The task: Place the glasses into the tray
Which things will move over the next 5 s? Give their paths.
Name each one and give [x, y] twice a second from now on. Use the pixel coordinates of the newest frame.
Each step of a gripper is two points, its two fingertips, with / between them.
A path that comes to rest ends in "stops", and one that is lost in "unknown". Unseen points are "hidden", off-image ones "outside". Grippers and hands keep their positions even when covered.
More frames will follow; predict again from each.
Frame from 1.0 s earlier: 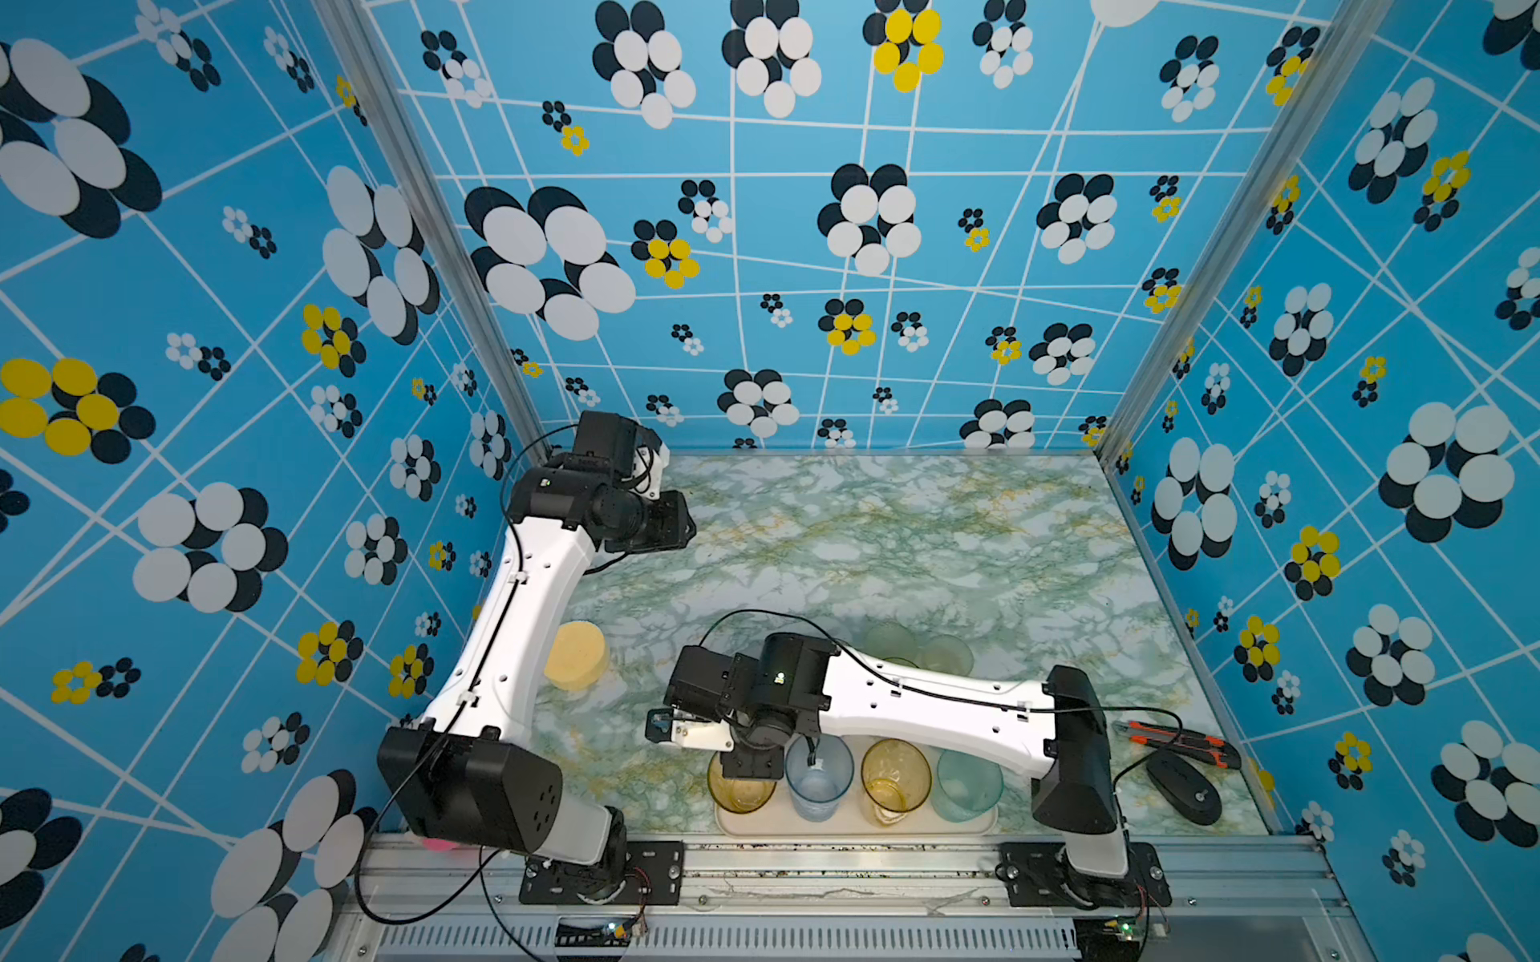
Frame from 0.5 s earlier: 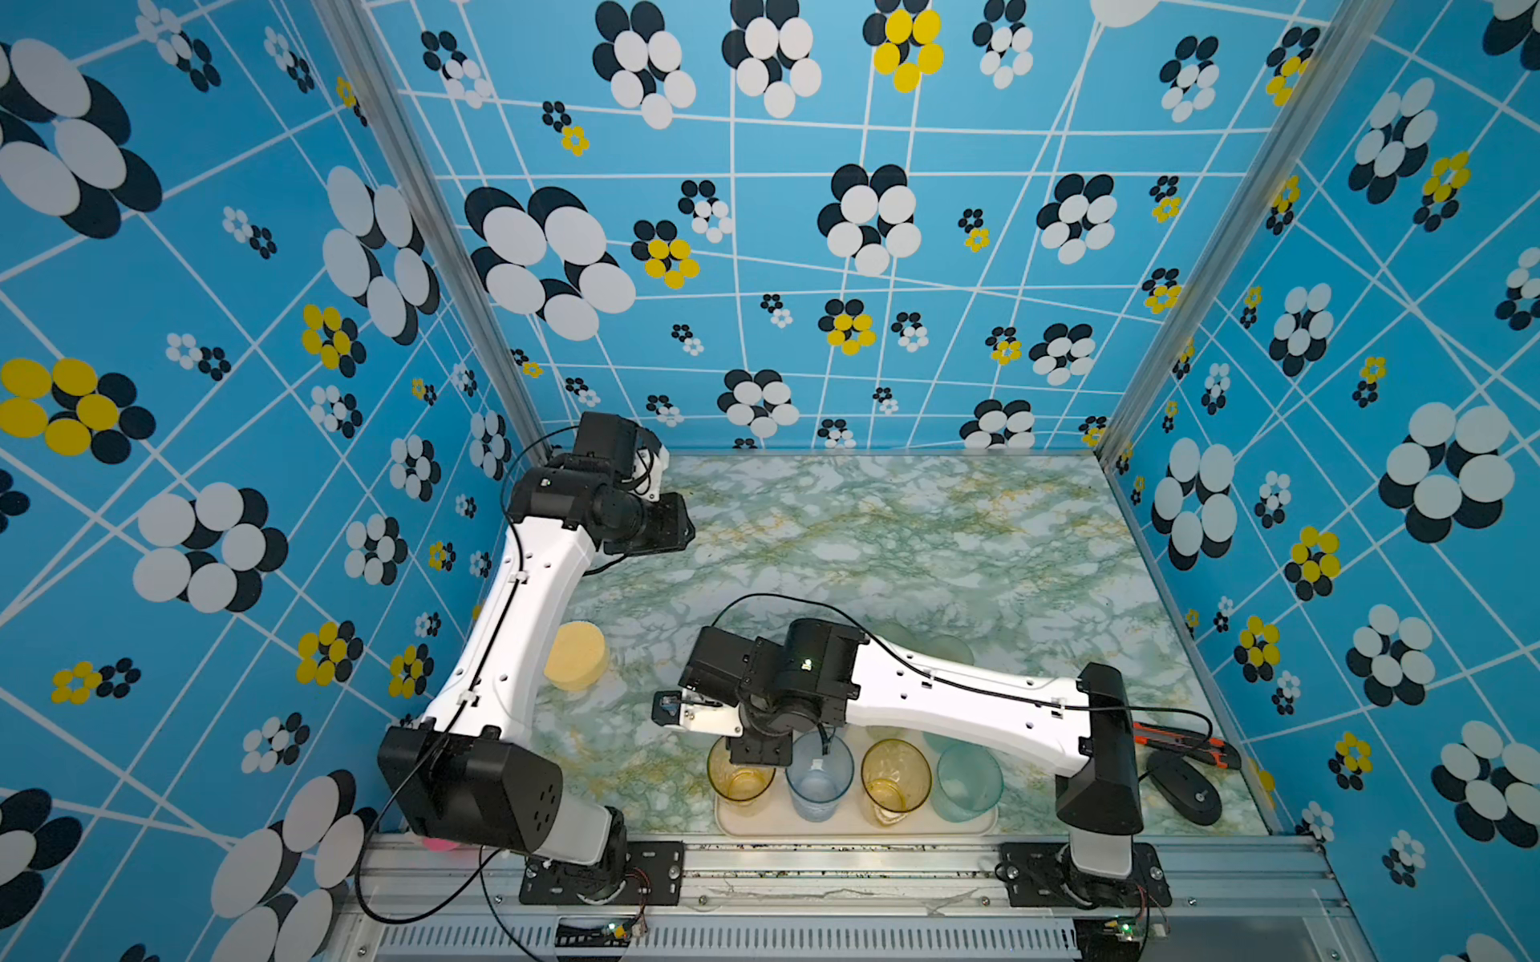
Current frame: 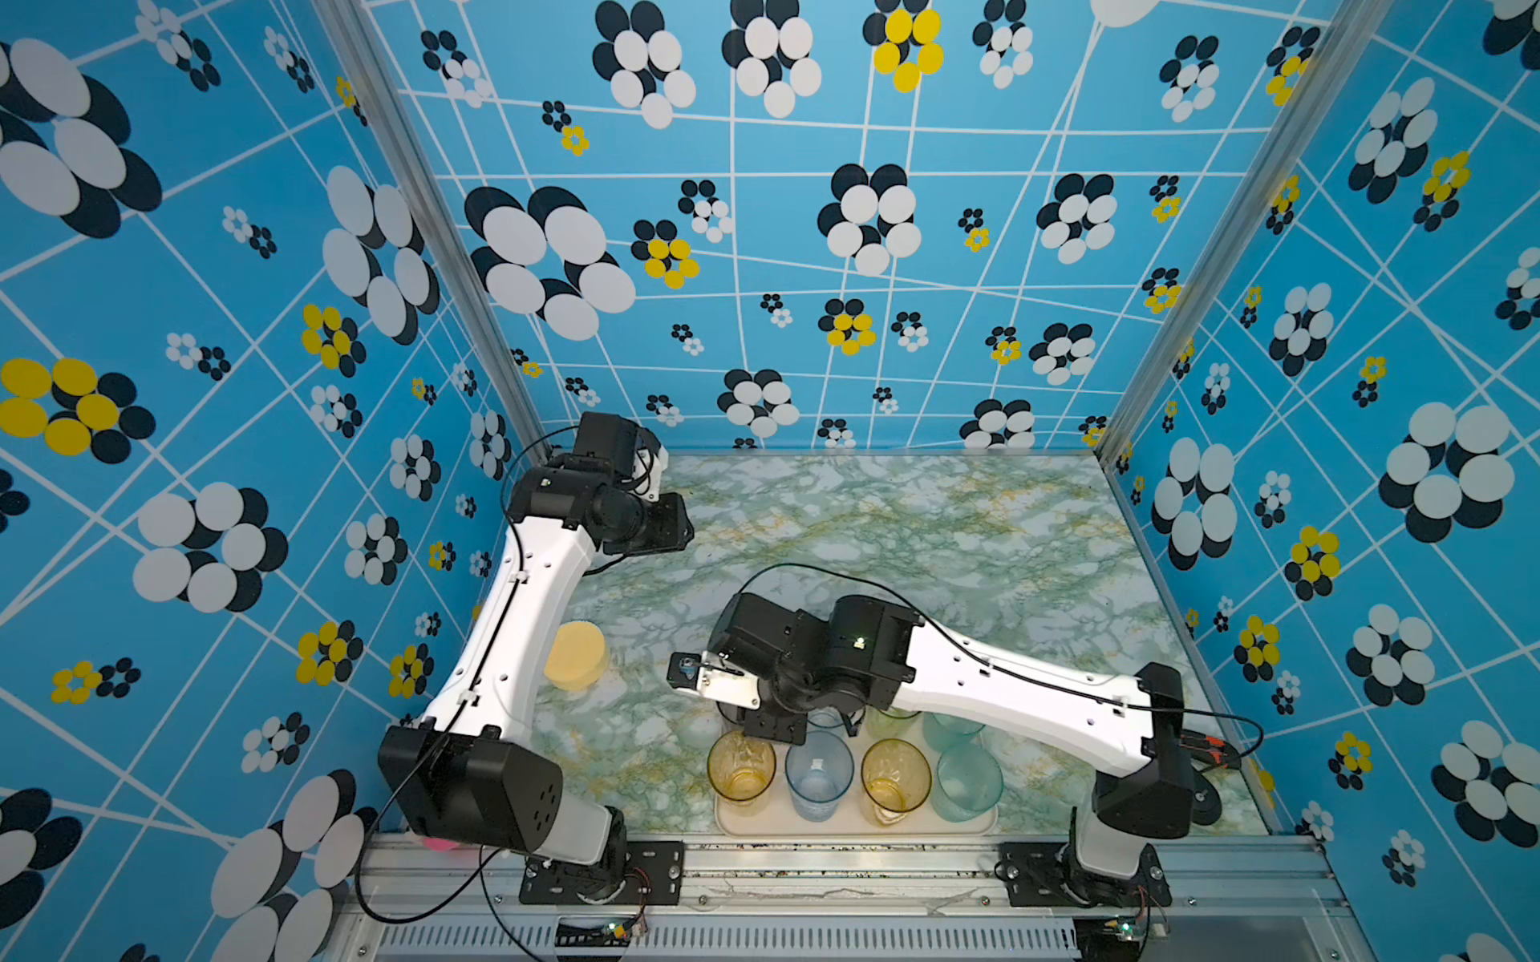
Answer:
robot's left gripper: [669, 537]/[693, 534] [665, 543]/[696, 538] [642, 523]/[683, 512] [658, 526]/[691, 520] [652, 550]/[684, 545] [634, 570]/[670, 567] [616, 577]/[668, 572] [630, 581]/[684, 586] stops
robot's right gripper: [746, 713]/[748, 694] [830, 630]/[844, 611] [979, 571]/[1007, 569] [1017, 576]/[1046, 580] [1035, 568]/[1062, 576] [1043, 560]/[1069, 570] [1062, 585]/[1089, 597] [1083, 583]/[1111, 597] [1050, 600]/[1079, 608] [1034, 593]/[1061, 598] [1016, 576]/[1075, 587]

